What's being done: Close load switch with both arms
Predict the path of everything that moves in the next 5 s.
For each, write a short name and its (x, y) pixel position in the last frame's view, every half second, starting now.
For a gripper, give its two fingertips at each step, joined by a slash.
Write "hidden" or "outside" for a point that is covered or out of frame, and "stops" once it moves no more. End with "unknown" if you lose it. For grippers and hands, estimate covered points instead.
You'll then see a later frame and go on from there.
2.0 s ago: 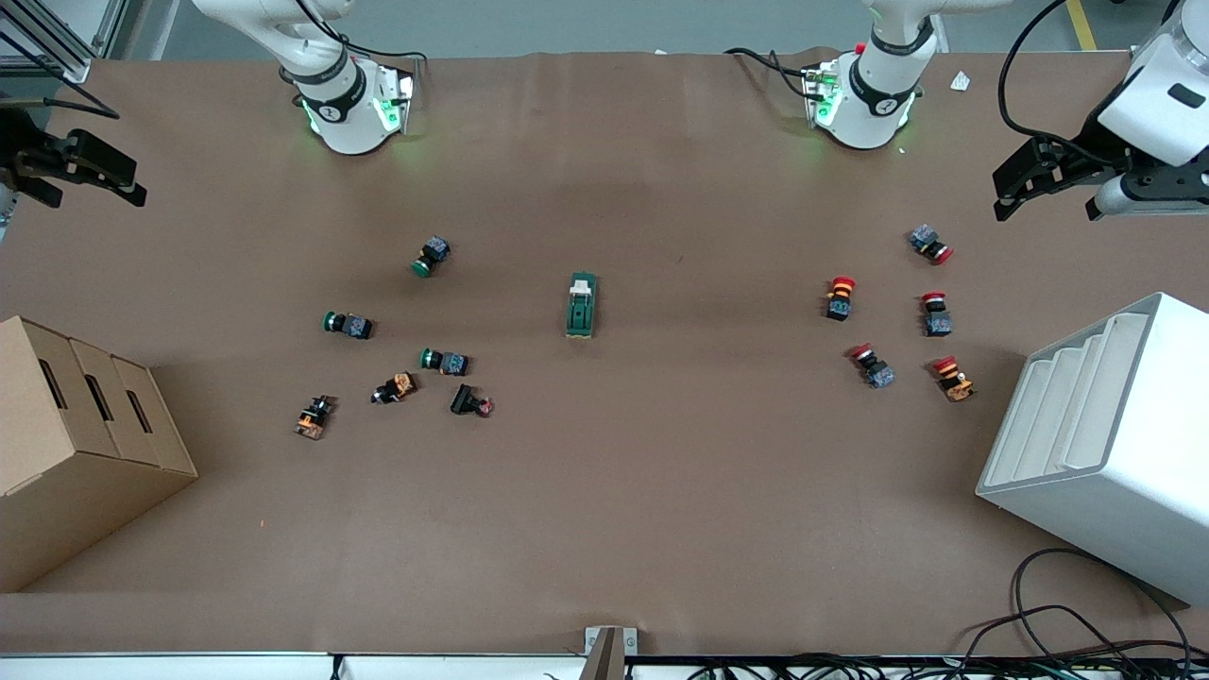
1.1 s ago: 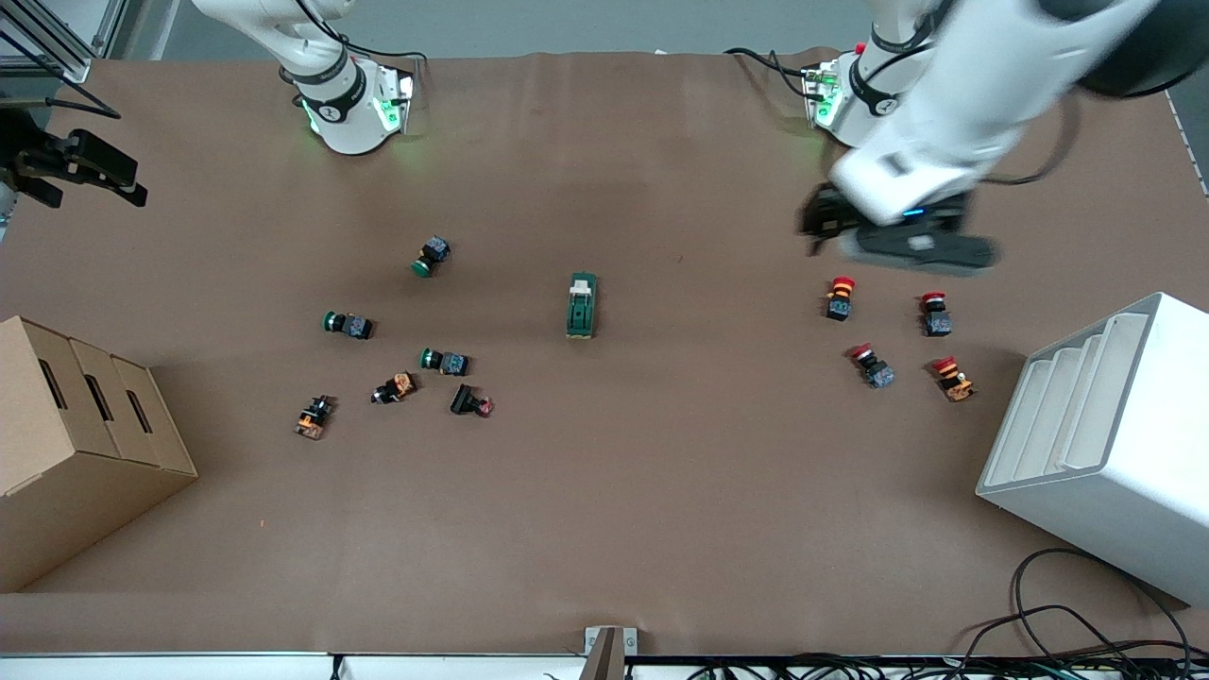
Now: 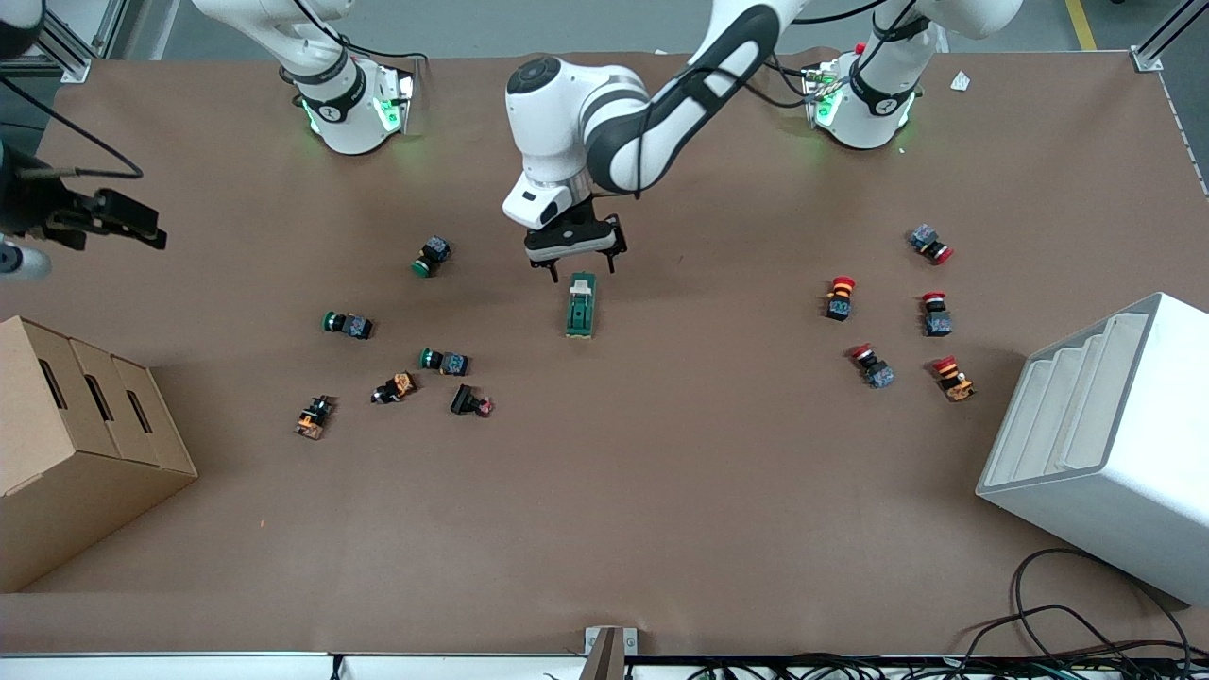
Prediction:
robot's left gripper: (556, 278)/(608, 269) (552, 283)/(598, 277) (559, 293)/(605, 291) stops
robot's right gripper: (87, 244)/(162, 243) (136, 301)/(204, 300) (210, 296)/(270, 311) (353, 306)/(400, 340) (469, 314)/(509, 350) (506, 313)/(544, 346) (526, 324)/(564, 355) (542, 318)/(578, 344) (566, 292)/(602, 316) (575, 283)/(611, 307) (575, 284)/(610, 308)

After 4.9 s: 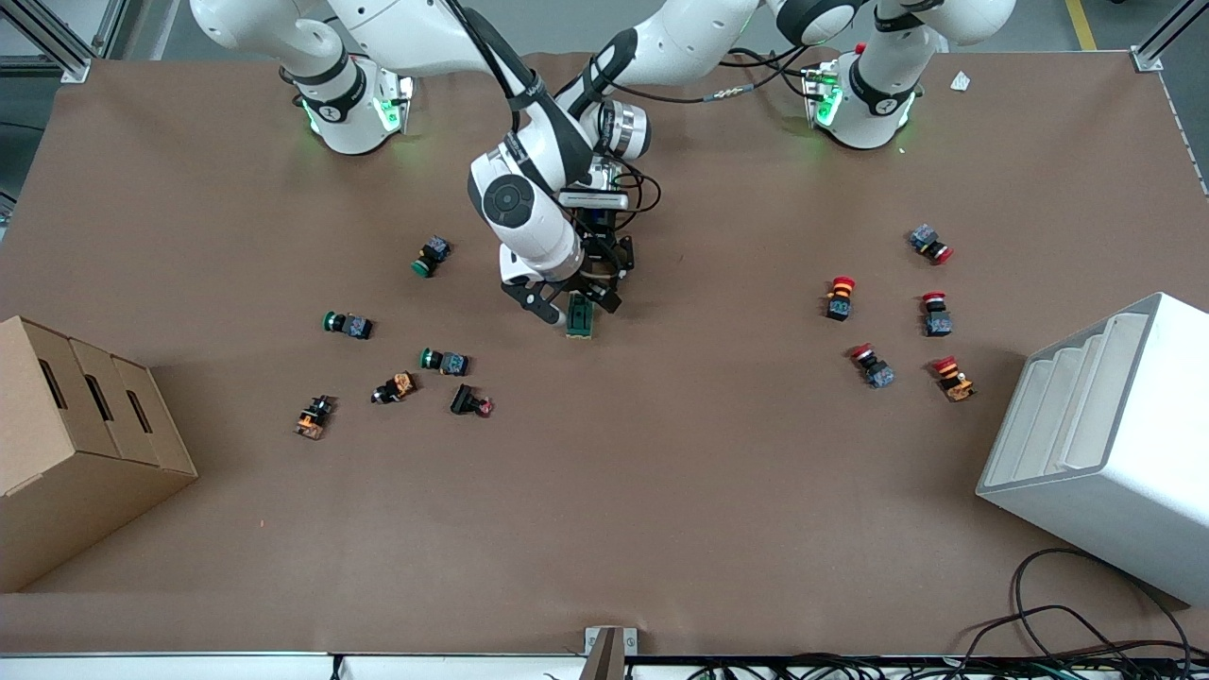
white load switch lever: (580, 287) (579, 294) (578, 298) hidden hidden hidden (578, 329) stops
robot's left gripper: (568, 289)/(613, 291) (568, 289)/(613, 291) (568, 289)/(613, 291) (568, 289)/(613, 291) (568, 289)/(613, 291) (568, 289)/(613, 292) (568, 289)/(613, 292) (568, 290)/(613, 292) (563, 301)/(608, 301) (545, 306)/(591, 297) (555, 332)/(611, 318)
robot's right gripper: (575, 284)/(611, 308) (572, 299)/(607, 324) (573, 305)/(609, 331) (575, 318)/(610, 344) (582, 327)/(617, 353) (583, 329)/(617, 355) (564, 348)/(599, 375) (445, 370)/(491, 391) (231, 360)/(291, 364) (99, 333)/(166, 337) (93, 329)/(160, 334)

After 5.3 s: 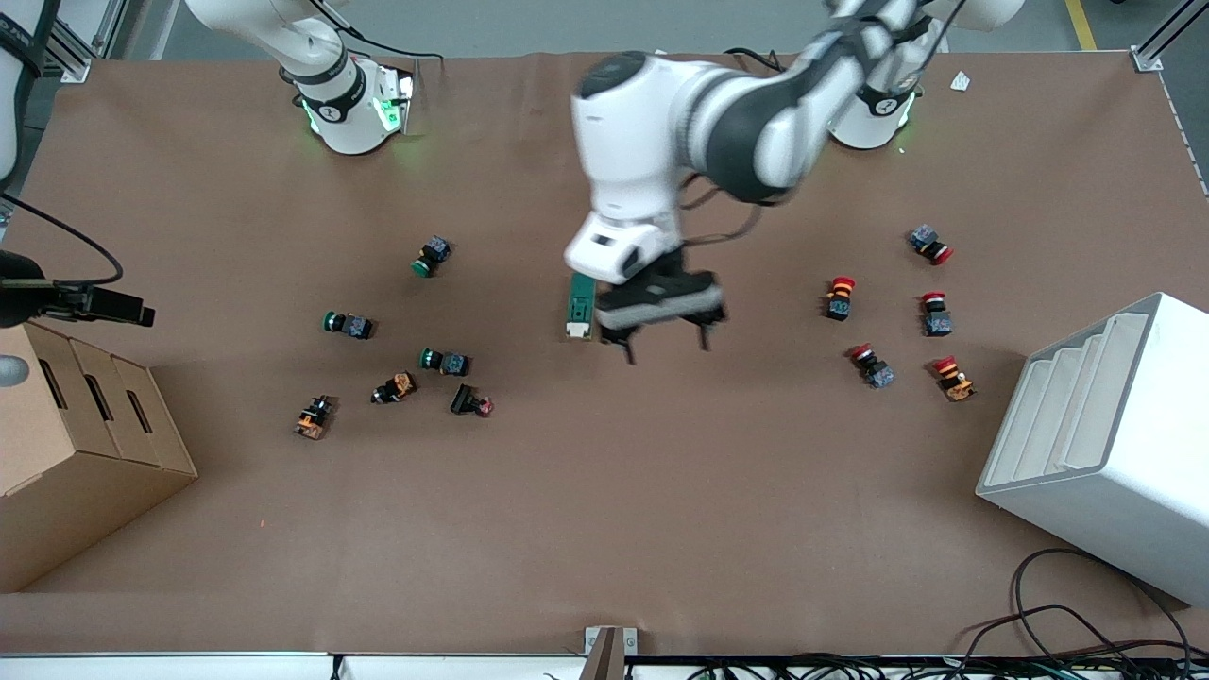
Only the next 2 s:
robot's left gripper: (633, 362)/(700, 349) (830, 383)/(912, 378) (985, 300)/(1073, 298) (1021, 240)/(1108, 242) (998, 234)/(1084, 239)
robot's right gripper: (79, 314)/(149, 318) (75, 313)/(144, 316) (72, 280)/(145, 283) (59, 250)/(136, 253) (51, 219)/(130, 222)

